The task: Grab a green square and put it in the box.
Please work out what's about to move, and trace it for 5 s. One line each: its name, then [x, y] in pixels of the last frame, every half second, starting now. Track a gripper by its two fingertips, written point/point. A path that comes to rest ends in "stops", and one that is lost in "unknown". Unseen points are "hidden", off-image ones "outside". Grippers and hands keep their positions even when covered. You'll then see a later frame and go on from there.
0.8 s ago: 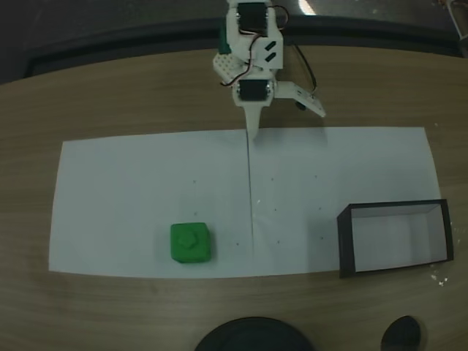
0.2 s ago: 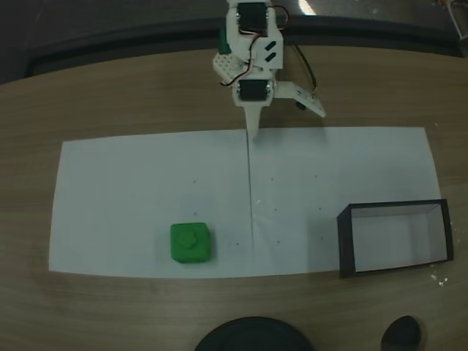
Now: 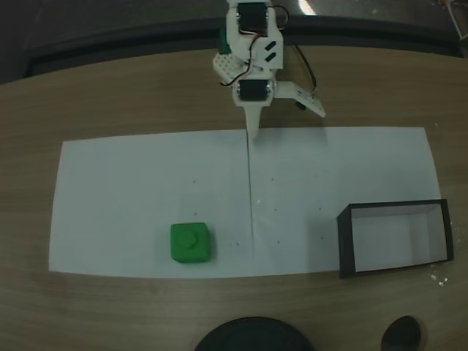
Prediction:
green block: [190, 243] [190, 243] [190, 243] [191, 241] [192, 239] [228, 232] [316, 216] [405, 201] [390, 228] [387, 234] [387, 235]
white robot gripper: [252, 140]/[252, 136] [244, 150]/[244, 146] [222, 135]/[224, 132] [207, 181]/[211, 170] [192, 228]/[198, 208] [223, 246]/[225, 223] [324, 223]/[311, 202] [425, 200]/[398, 181] [428, 224]/[395, 200] [388, 167]/[376, 161] [337, 125]/[333, 123]

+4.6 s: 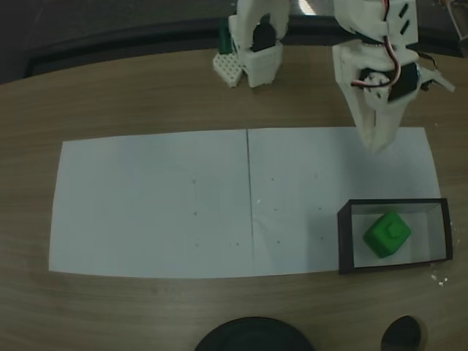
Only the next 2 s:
white robot gripper: [377, 152]/[371, 151] [326, 118]/[323, 116] [276, 84]/[275, 81] [245, 116]/[246, 112] [254, 131]/[255, 128]

